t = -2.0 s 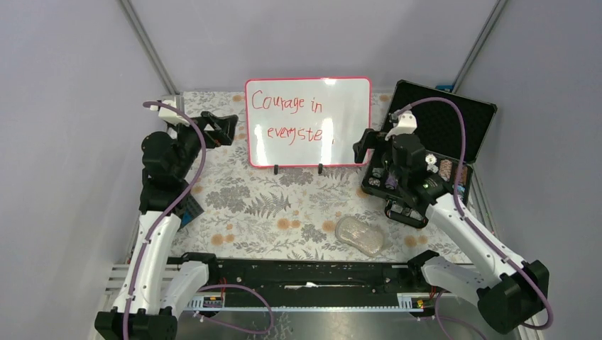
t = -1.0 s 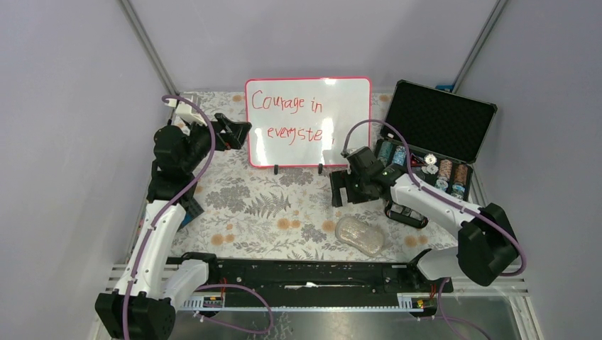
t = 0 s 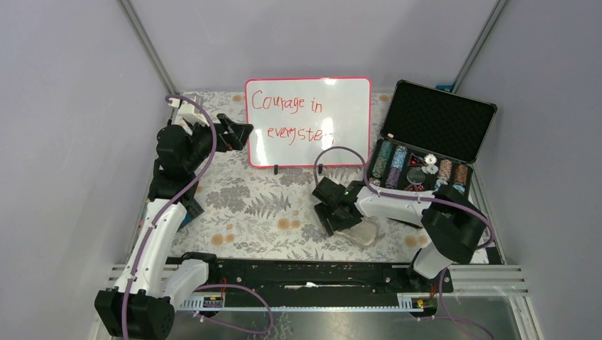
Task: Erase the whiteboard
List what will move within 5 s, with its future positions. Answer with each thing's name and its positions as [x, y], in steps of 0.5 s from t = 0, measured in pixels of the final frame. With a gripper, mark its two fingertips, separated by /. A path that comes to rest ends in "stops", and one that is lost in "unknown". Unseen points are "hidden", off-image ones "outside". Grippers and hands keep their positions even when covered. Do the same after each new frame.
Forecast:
silver-grey sponge pad: [356, 230] [335, 213] [333, 212] [333, 212] hidden hidden [347, 147] [340, 147] [306, 150] [305, 152] [328, 148]
robot's left gripper: [228, 124]/[251, 125] [227, 125]/[251, 125] [229, 126]/[253, 126] [233, 129]/[256, 128] [234, 132]/[253, 125] [224, 109]/[236, 95] [240, 125]/[247, 114] [251, 128]/[258, 119] stops
robot's right gripper: [330, 234]/[347, 226] [298, 203]/[320, 189] [321, 220]/[336, 205] [314, 217]/[327, 204] [320, 207]/[322, 205] [328, 176]/[331, 175] [340, 131]/[343, 131] [334, 130]/[336, 129] [302, 132]/[304, 131] [287, 137]/[289, 136] [324, 132]/[326, 131]

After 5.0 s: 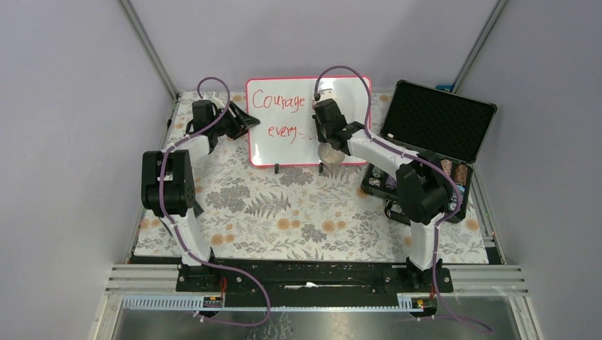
silver-grey sponge pad: [329, 147] [296, 143] [303, 148] [320, 144] [290, 145] [316, 149] [301, 150] [304, 157] [316, 159] stops
robot's left gripper: [252, 128]/[259, 121] [252, 128]/[259, 122] [253, 128]/[260, 122] [253, 128]/[260, 121] [253, 128]/[260, 122] [255, 126]/[259, 122] [255, 125]/[259, 121] [256, 125]/[260, 121] [254, 126]/[262, 116] [242, 101]/[243, 90] [249, 100]/[249, 96]
robot's right gripper: [324, 132]/[327, 131] [277, 128]/[280, 128] [295, 136]/[297, 135] [316, 128]/[319, 128] [272, 130]/[275, 129] [321, 132]/[323, 132] [287, 137]/[289, 137] [295, 143]/[297, 143] [309, 148]/[311, 148] [307, 149]/[309, 149] [312, 146]/[315, 145]

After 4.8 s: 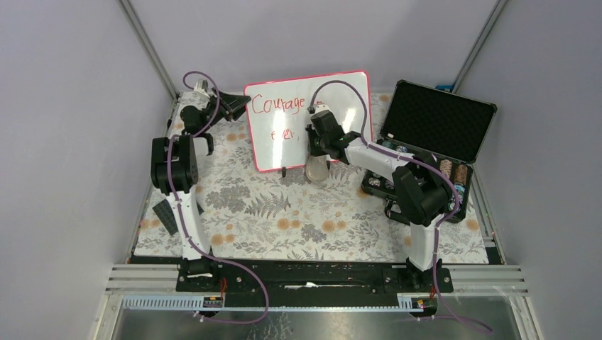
silver-grey sponge pad: [317, 164] [320, 152] [293, 147] [294, 154] [296, 148] [262, 154] [300, 154] [277, 148] [290, 150] [281, 146] [269, 148]
robot's right gripper: [310, 148]/[312, 148] [322, 138]/[324, 137] [284, 132]/[286, 131] [271, 142]/[273, 141] [305, 136]/[307, 135] [250, 141]/[252, 140] [299, 140]/[302, 140] [271, 132]/[273, 131] [273, 136]/[275, 136] [304, 127]/[306, 127] [250, 137]/[252, 136]

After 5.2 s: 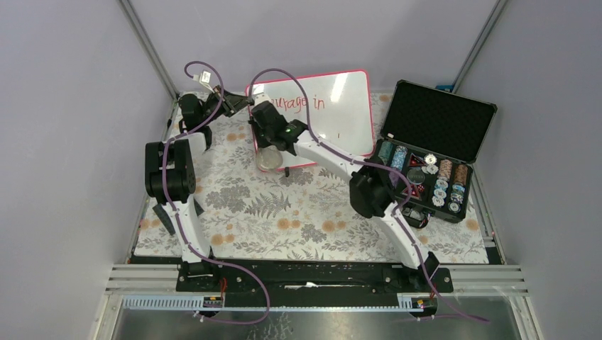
silver-grey sponge pad: [267, 154] [299, 143] [295, 138] [321, 138] [338, 140] [318, 145] [311, 150] [335, 147] [324, 151] stops
robot's right gripper: [258, 139]/[260, 138] [305, 127]/[308, 127] [260, 132]/[262, 131] [305, 130]/[307, 130] [339, 123]/[342, 123] [327, 128]/[330, 129] [303, 136]/[305, 136] [336, 132]/[338, 133] [312, 136]/[314, 137] [329, 134]/[330, 135] [320, 133]/[322, 133]

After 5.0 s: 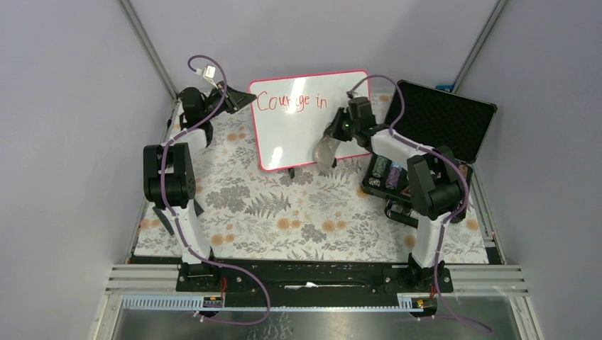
silver-grey sponge pad: [326, 148] [285, 159] [315, 135] [327, 123] [338, 103] [330, 108] [277, 129] [283, 123] [290, 117] [286, 122] [304, 121]
robot's left gripper: [255, 96]/[256, 96] [255, 96]/[255, 96] [251, 103]/[255, 100] [243, 98]/[248, 92] [249, 93]/[251, 91] stops
robot's right gripper: [324, 133]/[326, 133] [279, 143]/[281, 143] [311, 116]/[313, 116] [322, 109]/[325, 109] [333, 84]/[336, 84] [320, 91]/[322, 91] [264, 114]/[266, 113] [303, 103]/[306, 102] [316, 98]/[318, 98] [263, 111]/[265, 110] [304, 104]/[307, 103]

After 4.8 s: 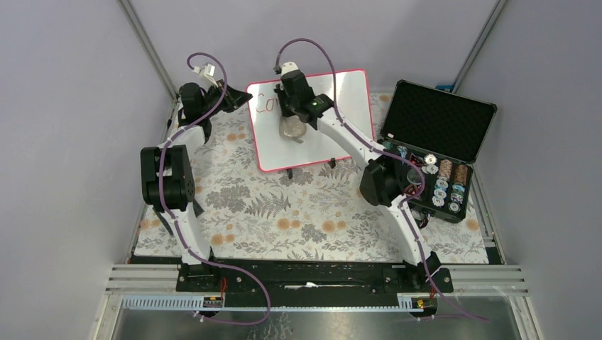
silver-grey sponge pad: [292, 123] [324, 118] [305, 120] [283, 125] [312, 124] [288, 122] [272, 121] [294, 112] [280, 115] [293, 112] [310, 108]
robot's right gripper: [283, 107]/[285, 106] [329, 101]/[332, 101] [305, 95]/[307, 95] [264, 112]/[266, 111] [315, 107]/[318, 106] [283, 100]/[286, 99] [257, 105]/[259, 105] [295, 90]/[298, 89] [265, 96]/[268, 95] [277, 96]/[279, 95] [310, 91]/[312, 91]

